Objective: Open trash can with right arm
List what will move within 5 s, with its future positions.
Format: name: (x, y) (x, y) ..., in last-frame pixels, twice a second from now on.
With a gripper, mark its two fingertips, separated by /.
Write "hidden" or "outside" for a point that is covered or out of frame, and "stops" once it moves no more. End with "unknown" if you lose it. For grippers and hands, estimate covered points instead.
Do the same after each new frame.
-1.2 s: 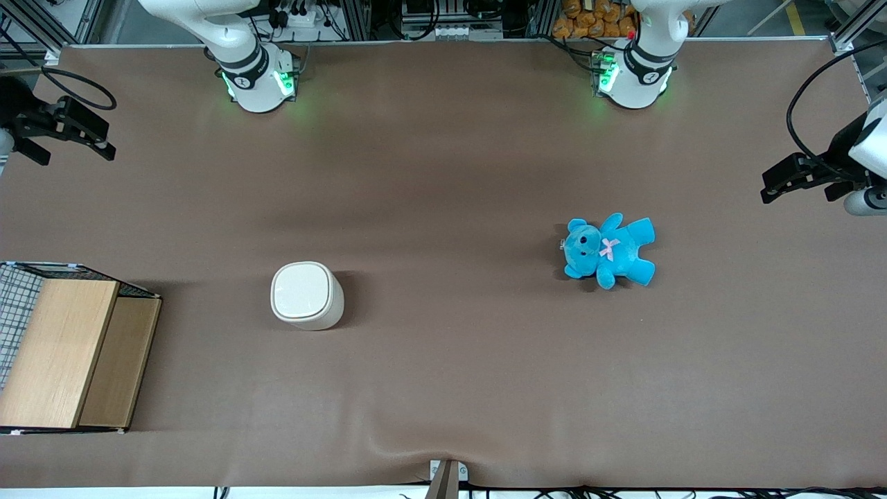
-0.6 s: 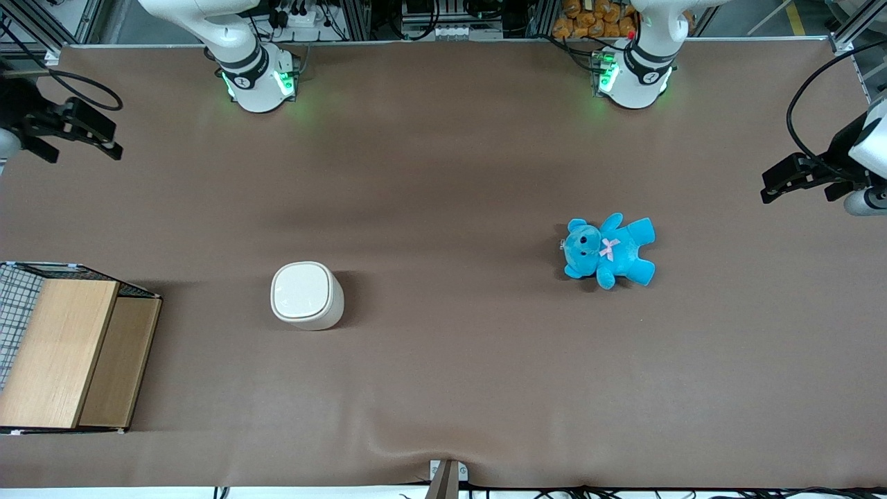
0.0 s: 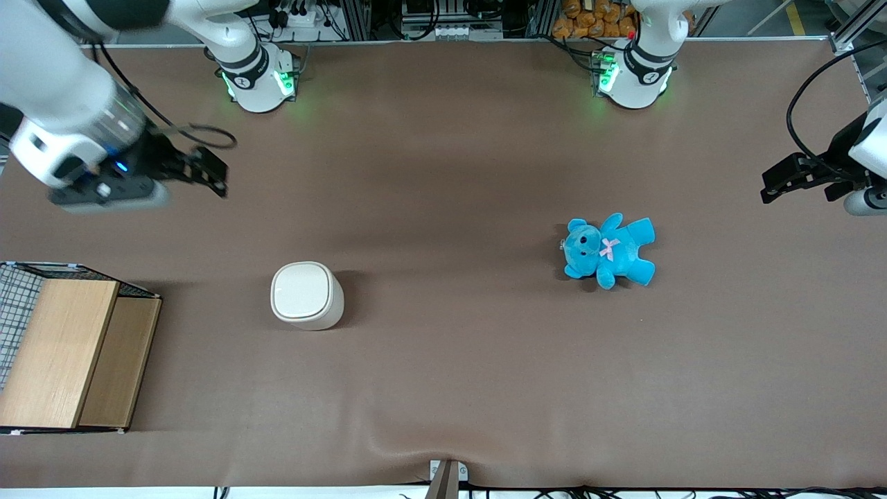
gripper: (167, 197)/(222, 191) (237, 237)/(267, 233) (264, 272)/(265, 272) (274, 298)/(274, 298) (277, 298)/(278, 298) (277, 294)/(277, 294) (277, 295)/(278, 295) (241, 293)/(269, 291) (160, 293)/(212, 294) (84, 285)/(139, 285) (35, 247)/(92, 244)

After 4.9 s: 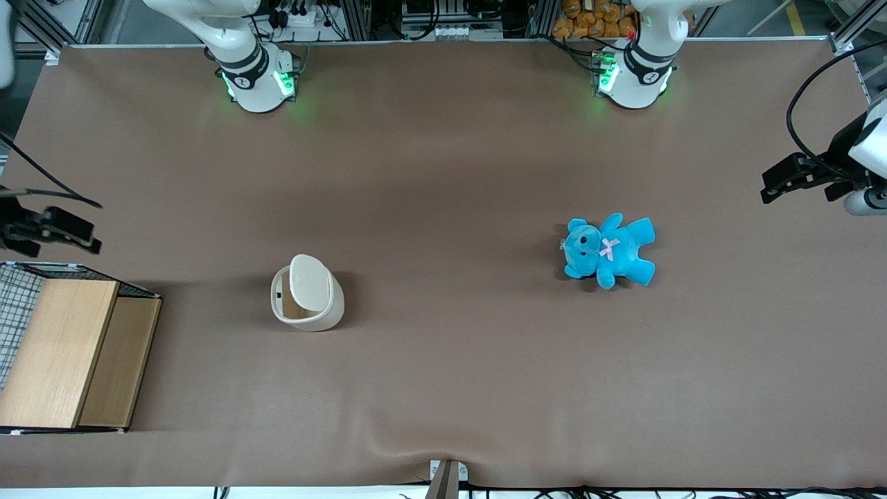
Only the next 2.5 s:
gripper: (41, 253)/(98, 250) (36, 219)/(92, 215) (41, 190)/(97, 186) (46, 191)/(102, 186) (63, 191)/(121, 184) (49, 191)/(107, 185)

